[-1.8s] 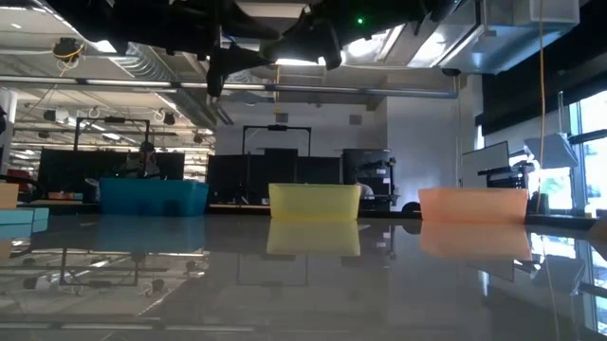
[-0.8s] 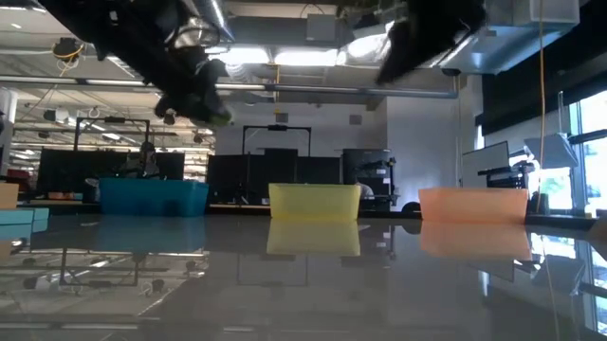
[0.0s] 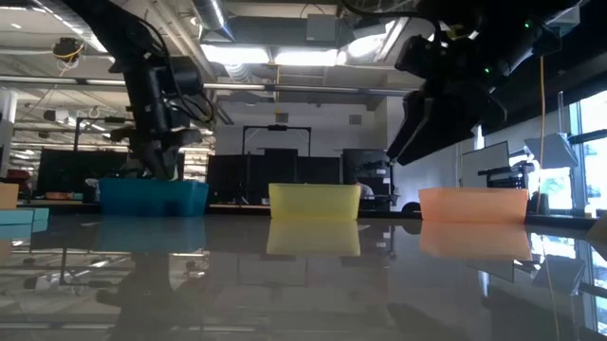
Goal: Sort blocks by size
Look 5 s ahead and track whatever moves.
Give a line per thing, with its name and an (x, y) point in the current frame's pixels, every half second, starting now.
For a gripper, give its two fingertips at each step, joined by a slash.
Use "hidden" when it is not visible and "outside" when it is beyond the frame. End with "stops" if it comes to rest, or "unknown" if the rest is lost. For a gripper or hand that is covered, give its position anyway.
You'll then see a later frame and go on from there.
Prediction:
small orange block: (8, 196) (8, 196) (8, 196) (8, 196) (8, 196) (8, 196) (8, 196) (8, 196) (8, 196) (43, 178) (87, 156)
robot's left gripper: (160, 176)/(170, 178) (159, 168)/(176, 171) (155, 129)/(161, 129) (105, 136)/(95, 134) (55, 157)/(33, 158) (44, 163)/(19, 163) (34, 171)/(6, 173) (19, 182)/outside (3, 192)/outside outside (51, 170)/(38, 173)
robot's right gripper: (399, 162)/(389, 156) (399, 162)/(389, 156) (399, 162)/(389, 156) (399, 161)/(389, 156) (390, 153)/(381, 149) stops

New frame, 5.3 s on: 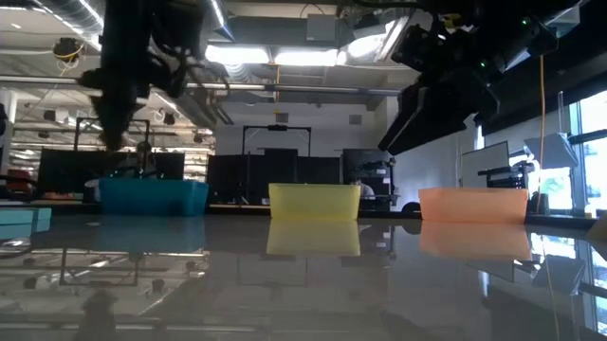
robot's left gripper: (119, 146)/(116, 148) (158, 155)/(164, 158) (165, 169)/(177, 173) (191, 150)/(205, 151) (226, 136)/(238, 132) (239, 121)/(250, 115) stops
robot's right gripper: (389, 152)/(380, 148) (389, 152)/(380, 148) (390, 152)/(380, 148) (449, 135)/(434, 136) (571, 135)/(559, 146) outside outside outside outside outside/(603, 211) (526, 176)/(511, 180)

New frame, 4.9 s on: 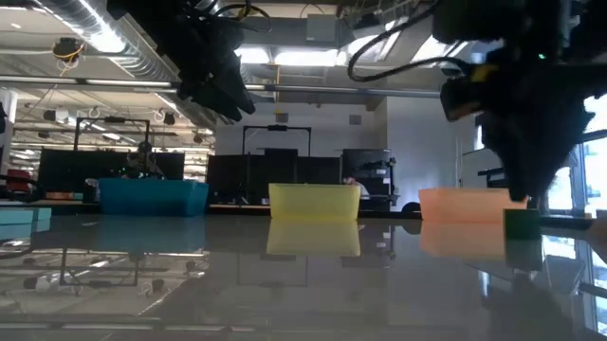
dark green cube: (522, 224) (522, 224) (522, 224) (523, 224) (514, 207) (470, 159) (404, 105) (356, 64) (346, 48) (339, 39) (337, 37)
robot's left gripper: (241, 119)/(252, 113) (241, 119)/(252, 113) (241, 119)/(252, 113) (241, 119)/(252, 113) (242, 118)/(252, 113) (242, 119)/(252, 113) (278, 68)/(283, 61) (316, 51)/(318, 54) (332, 28)/(336, 34) (333, 24)/(337, 30) (333, 25)/(336, 29)
robot's right gripper: (534, 192)/(516, 196) (530, 193)/(520, 191) (506, 205)/(498, 202) (522, 235)/(513, 229) (525, 234)/(517, 230) (461, 153)/(455, 155) (391, 113)/(387, 122) (342, 42)/(337, 59) (327, 23)/(324, 42) (317, 16)/(314, 36) (315, 14)/(312, 35)

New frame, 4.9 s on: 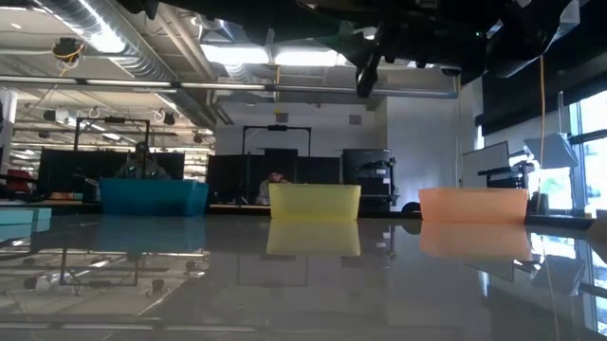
dark green cube: (338, 38) (336, 33) (279, 77) (227, 118) (193, 145) hidden hidden hidden hidden hidden hidden
robot's left gripper: (333, 25)/(337, 29) (333, 24)/(336, 25) (290, 53)/(295, 56) (225, 126)/(232, 130) (185, 150)/(193, 154) (175, 156)/(184, 159) (184, 155)/(197, 159) (244, 124)/(254, 122) (251, 108)/(258, 102) stops
robot's right gripper: (315, 13)/(312, 34) outside/(316, 33) (371, 11)/(364, 42) (370, 72)/(370, 94) (366, 112)/(366, 128) (367, 116)/(366, 131) (367, 117)/(367, 132) (368, 114)/(367, 130) (505, 132)/(488, 145) (592, 171)/(557, 169) outside/(574, 196)

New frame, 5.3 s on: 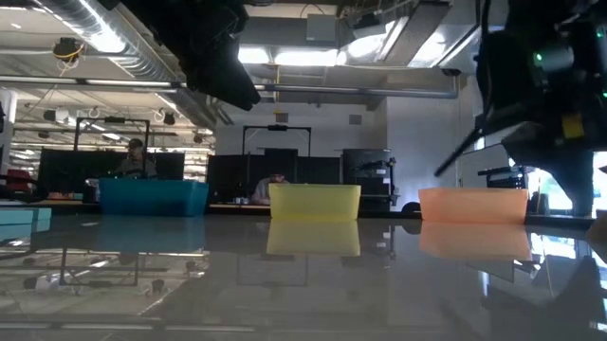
natural wooden block: (599, 230) (599, 230) (535, 197) (470, 164) (459, 169) (460, 180) hidden hidden hidden hidden hidden
robot's right gripper: outside/(592, 213) outside/(601, 227) (560, 186)/(540, 184) (461, 159)/(456, 153) (451, 166)/(453, 160) (450, 171)/(456, 165) (463, 162)/(465, 157) (509, 154)/(501, 151) (597, 166)/(569, 163) outside/(605, 161) outside

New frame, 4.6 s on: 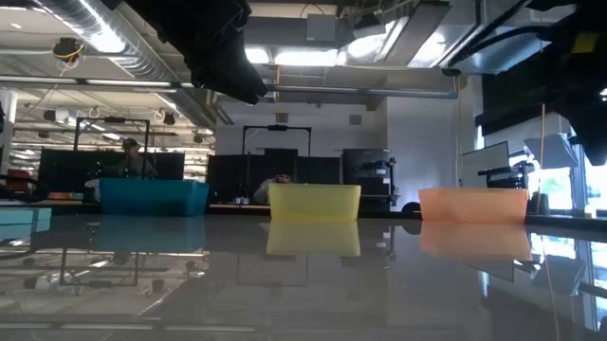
red block: hidden hidden hidden hidden hidden hidden hidden (580, 161) (495, 141) (455, 136) (458, 155)
robot's right gripper: outside/(602, 162) outside outside outside outside outside outside (583, 169)/(553, 164) (465, 138)/(459, 132) (449, 139)/(452, 133) (449, 154)/(456, 150)

